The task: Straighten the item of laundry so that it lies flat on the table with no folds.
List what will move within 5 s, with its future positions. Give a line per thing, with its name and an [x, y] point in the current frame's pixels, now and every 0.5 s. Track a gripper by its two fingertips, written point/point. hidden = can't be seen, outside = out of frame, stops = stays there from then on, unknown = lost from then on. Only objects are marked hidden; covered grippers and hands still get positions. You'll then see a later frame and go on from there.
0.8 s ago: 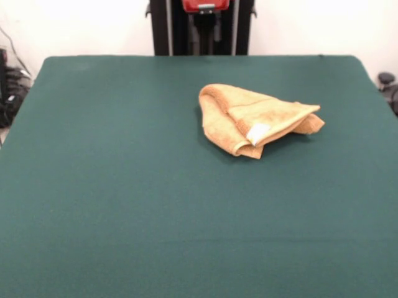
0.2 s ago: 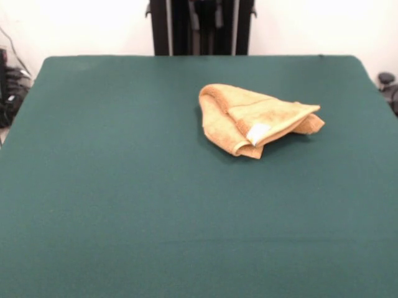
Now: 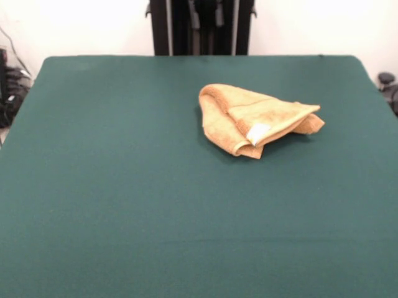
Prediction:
gripper: [217, 24]/[200, 27] [219, 22]/[201, 25] [210, 15]/[190, 17] outside [170, 46]/[149, 44] [188, 75]/[170, 75] [215, 67]/[197, 69] [239, 57]/[220, 60] [257, 54]/[238, 58] [266, 54]/[247, 60] [262, 57]/[244, 63]

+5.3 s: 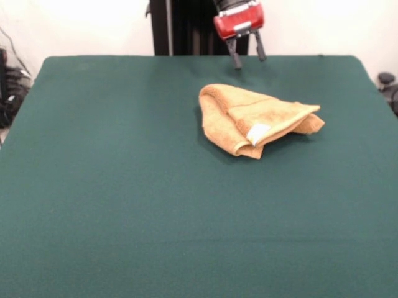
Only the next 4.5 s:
gripper: [261, 59]/[243, 65] [253, 65]/[236, 71] [249, 73]/[232, 78] [245, 78]/[227, 84] [242, 78]/[224, 83] [242, 78]/[224, 83] [242, 78]/[224, 84] [236, 84]/[218, 89] [233, 85]/[215, 90] [229, 86]/[211, 91]

